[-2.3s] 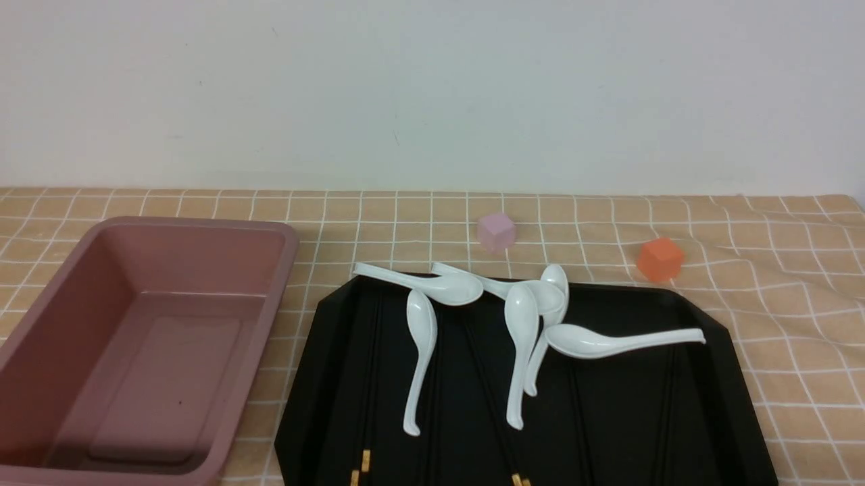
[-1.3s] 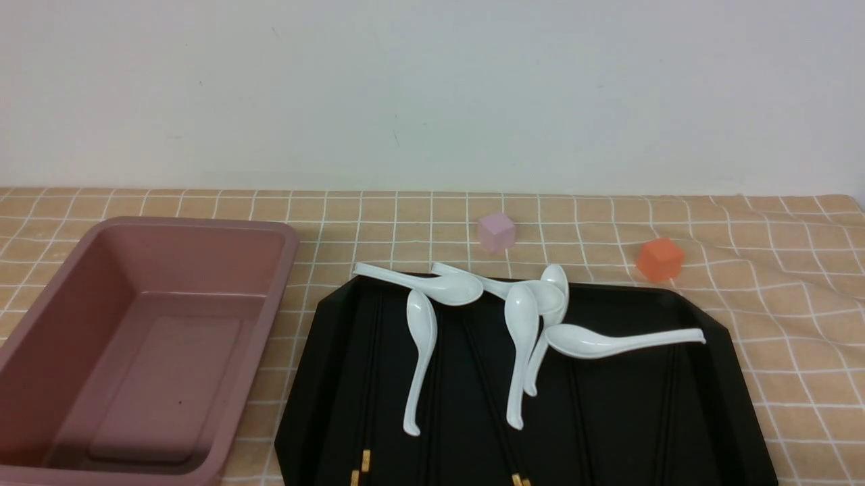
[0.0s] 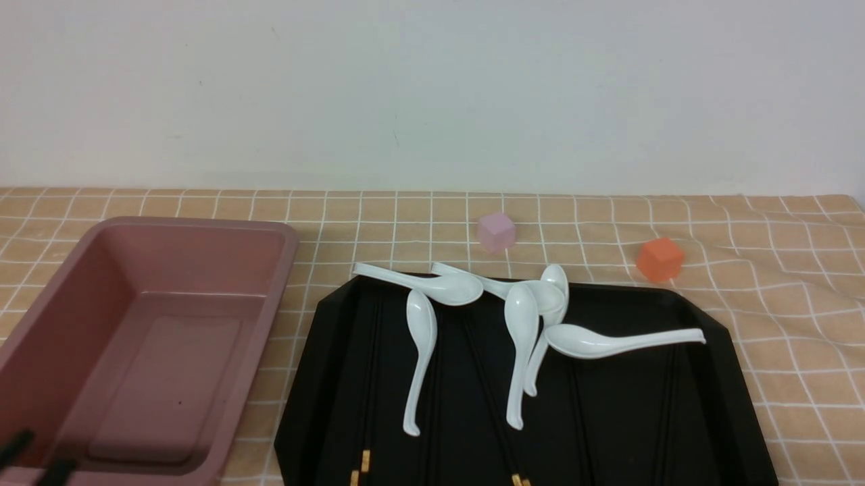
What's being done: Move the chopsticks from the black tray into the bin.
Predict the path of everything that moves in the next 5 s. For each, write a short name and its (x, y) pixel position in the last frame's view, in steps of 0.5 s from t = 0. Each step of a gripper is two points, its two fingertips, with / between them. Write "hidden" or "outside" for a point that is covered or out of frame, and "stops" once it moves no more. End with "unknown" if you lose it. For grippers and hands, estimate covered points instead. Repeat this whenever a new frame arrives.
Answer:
pair of black chopsticks with gold bands: (368, 397) (368, 397) (368, 397) (368, 397) (368, 397) (369, 397) (371, 374) (310, 266) (123, 225) (161, 319) (176, 374)
robot's left gripper: (70, 467)/(30, 441) outside (249, 445)/(249, 445) (337, 477)/(338, 476) (342, 452)/(381, 453) (351, 459)/(387, 462) (355, 458)/(369, 459) (331, 284)/(349, 282) (91, 312)/(111, 311) (139, 384)/(157, 386) (109, 416)/(144, 415)

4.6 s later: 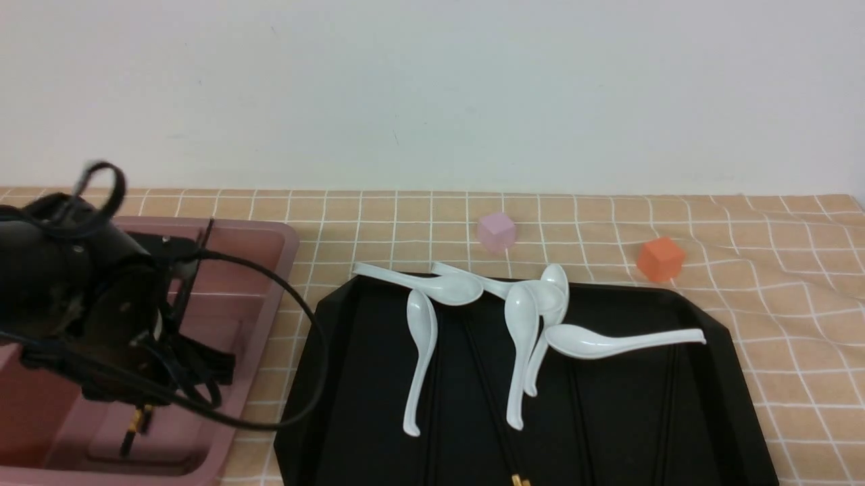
pair of black chopsticks with gold bands: (169, 337) (178, 383) stops
robot's left gripper: (141, 394)/(163, 395) (104, 405)/(131, 404) (46, 472)/(46, 472) (100, 429)/(100, 429) (107, 443)/(107, 443) (46, 473)/(46, 473) outside stops

